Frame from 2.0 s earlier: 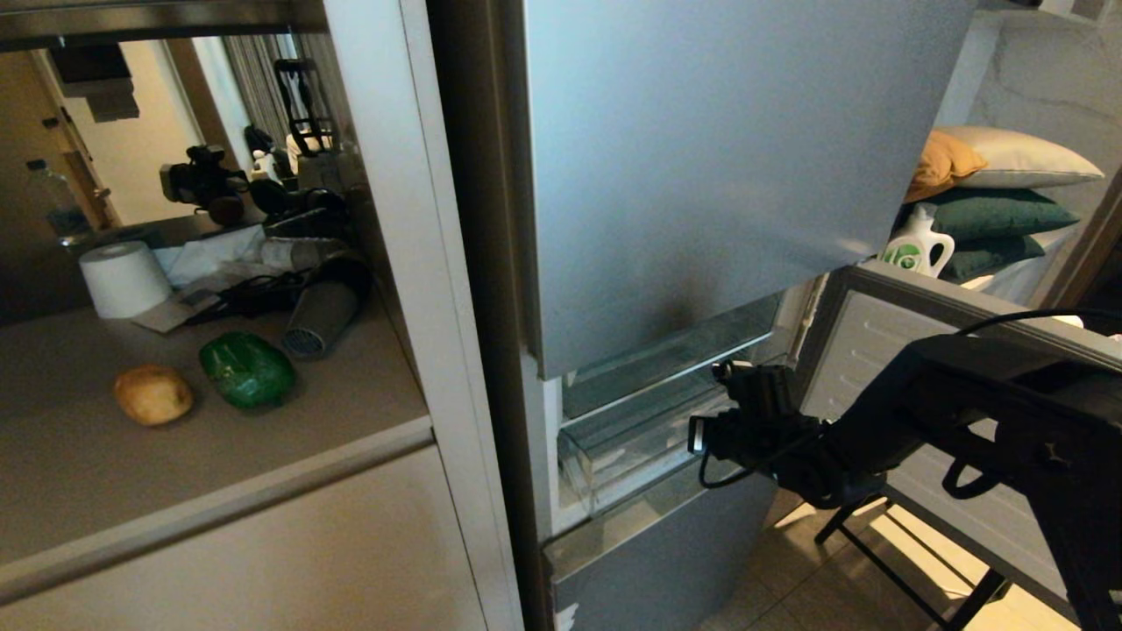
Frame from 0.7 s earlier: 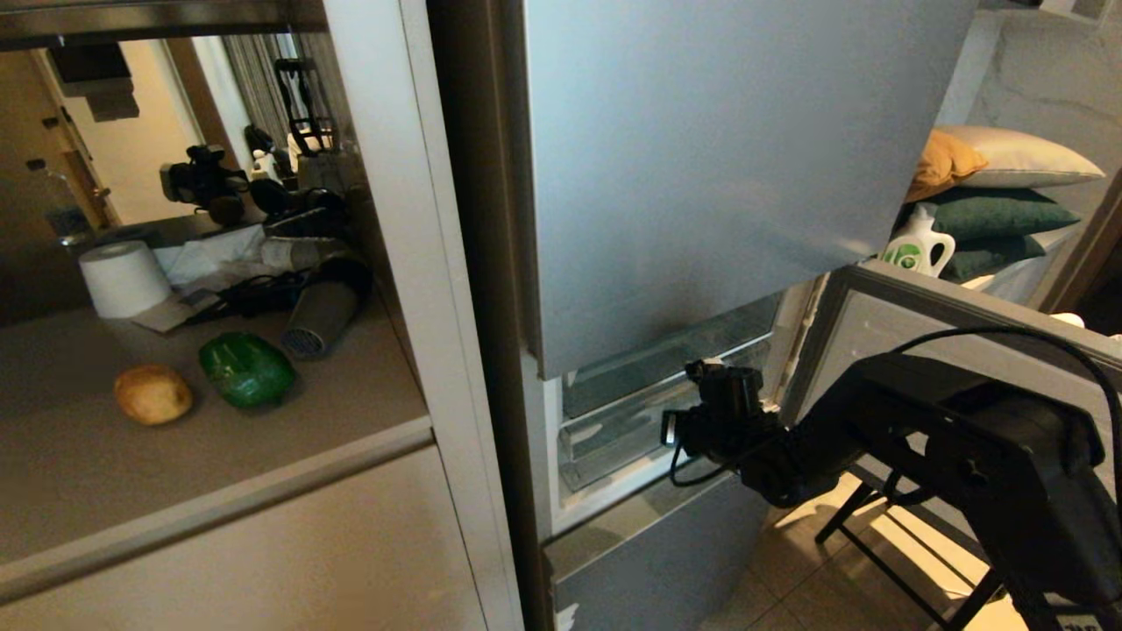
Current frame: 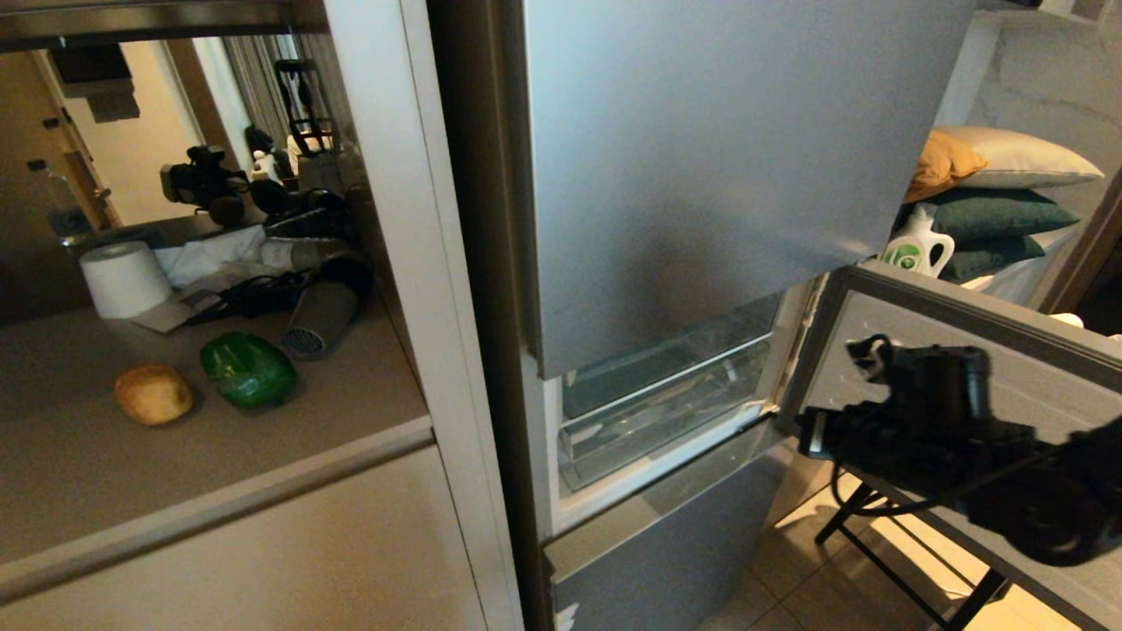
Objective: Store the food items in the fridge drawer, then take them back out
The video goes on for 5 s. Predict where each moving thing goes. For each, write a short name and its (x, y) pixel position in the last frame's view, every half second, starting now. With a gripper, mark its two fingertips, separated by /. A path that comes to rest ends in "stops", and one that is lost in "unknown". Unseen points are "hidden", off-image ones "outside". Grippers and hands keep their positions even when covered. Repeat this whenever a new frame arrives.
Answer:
robot's right gripper: (802, 411)/(804, 411) (1085, 466)/(1087, 467) outside outside outside outside outside outside outside outside outside

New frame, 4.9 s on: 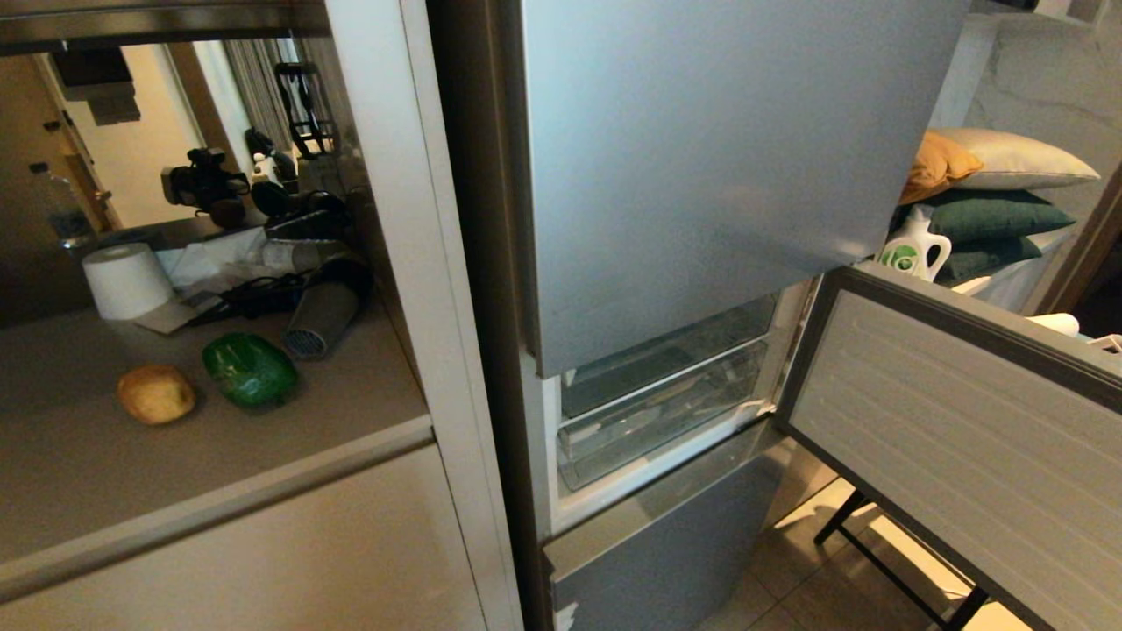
silver fridge door: (971, 442) (971, 443) (971, 443) (971, 443) (970, 446) (968, 452) (960, 462) (921, 472) (842, 475) (780, 479) (733, 458)
robot's right gripper: outside outside outside outside outside outside outside (1036, 471)/(1036, 473) (925, 493)/(925, 494) (803, 516)/(804, 516) (735, 495)/(736, 495)

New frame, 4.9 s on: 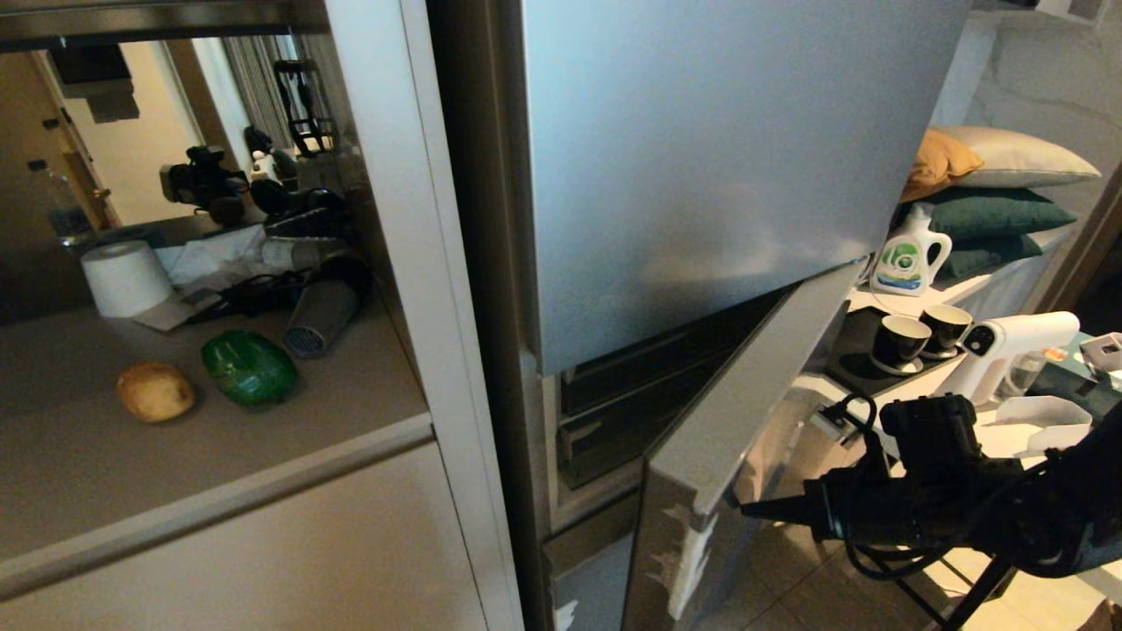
silver fridge door: (738, 464) (697, 414) (694, 410) (694, 410) (694, 410) (694, 410) (694, 410) (717, 416) (862, 462) (981, 518) (1013, 550)
robot's right gripper: (745, 505)/(745, 505) (692, 463)/(693, 462) (721, 459)/(722, 459) (874, 519)/(875, 518) outside outside outside stops

